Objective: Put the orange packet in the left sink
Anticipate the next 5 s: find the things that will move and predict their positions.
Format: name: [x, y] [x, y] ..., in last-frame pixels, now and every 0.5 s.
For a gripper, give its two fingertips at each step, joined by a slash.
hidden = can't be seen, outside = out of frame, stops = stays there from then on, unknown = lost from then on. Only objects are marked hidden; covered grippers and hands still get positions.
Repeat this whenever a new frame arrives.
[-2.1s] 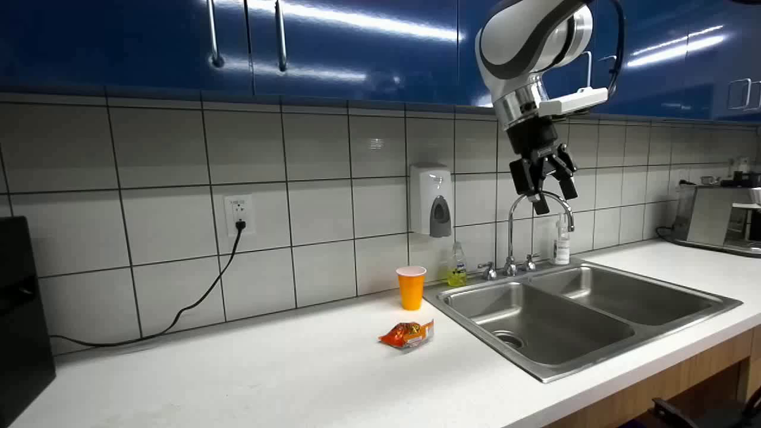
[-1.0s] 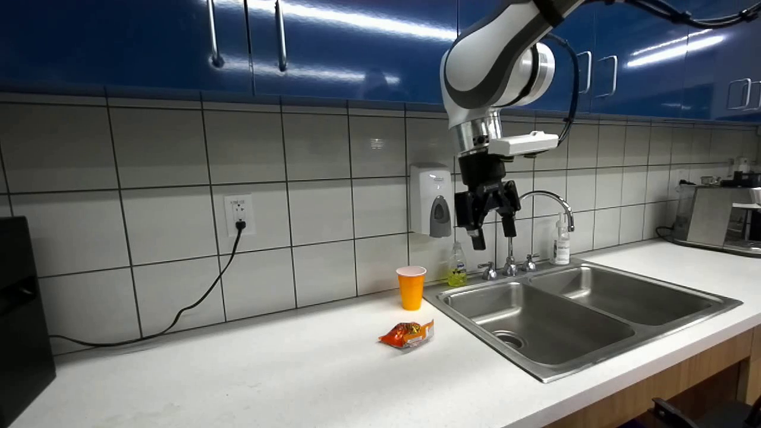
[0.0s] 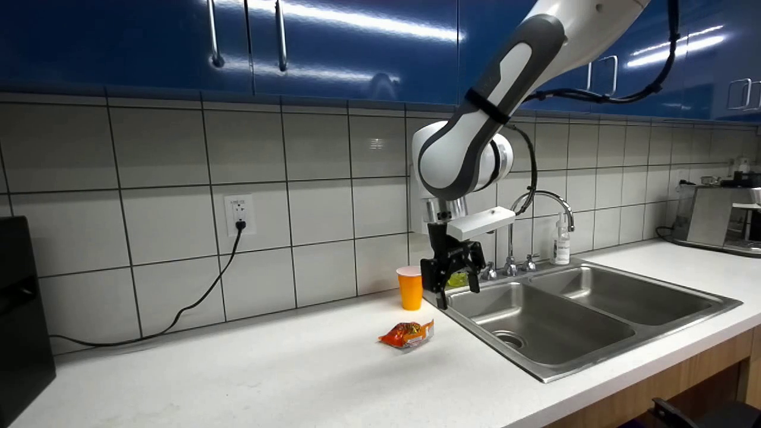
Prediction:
orange snack packet: [407, 334] [407, 334] [407, 334] [407, 334] [407, 334] [407, 334] [409, 333] [411, 332] [414, 333] [413, 330] [414, 321]
gripper: [473, 291]/[445, 307] [455, 295]/[429, 312] [436, 302]/[410, 318] [428, 305]/[402, 320] [424, 310]/[398, 326] [423, 315]/[398, 331] [423, 314]/[399, 330] [420, 322]/[406, 331] [414, 327]/[414, 327] [414, 326]/[414, 326] [410, 314]/[410, 314]

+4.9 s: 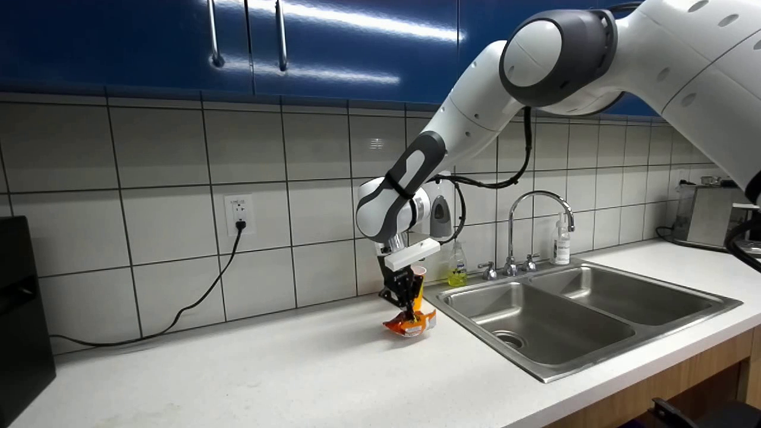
orange snack packet: [410, 323] [426, 314] [442, 305] [460, 297] [489, 294] [517, 298] [534, 308] [537, 323] [538, 340] [541, 356] [543, 364]
gripper: [411, 317]/[411, 317] [412, 307]/[412, 307] [430, 296]/[430, 296] [457, 290]/[457, 290] [486, 288]/[486, 288] [518, 291]/[517, 291] [533, 301]/[533, 301] [535, 316]/[534, 316] [536, 332]/[535, 332] [539, 355]/[539, 355] [539, 360]/[538, 360]

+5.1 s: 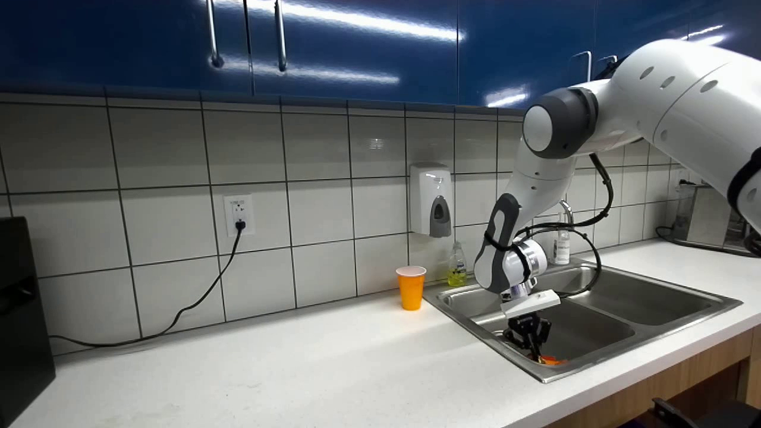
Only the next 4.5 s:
gripper: [539, 360]/[537, 360] [541, 348]/[521, 355] [539, 329]/[510, 339] [533, 312]/[504, 321] [525, 302]/[497, 311] [521, 298]/[493, 307] [527, 301]/[497, 311] [543, 302]/[512, 314] [566, 302]/[533, 317] unknown

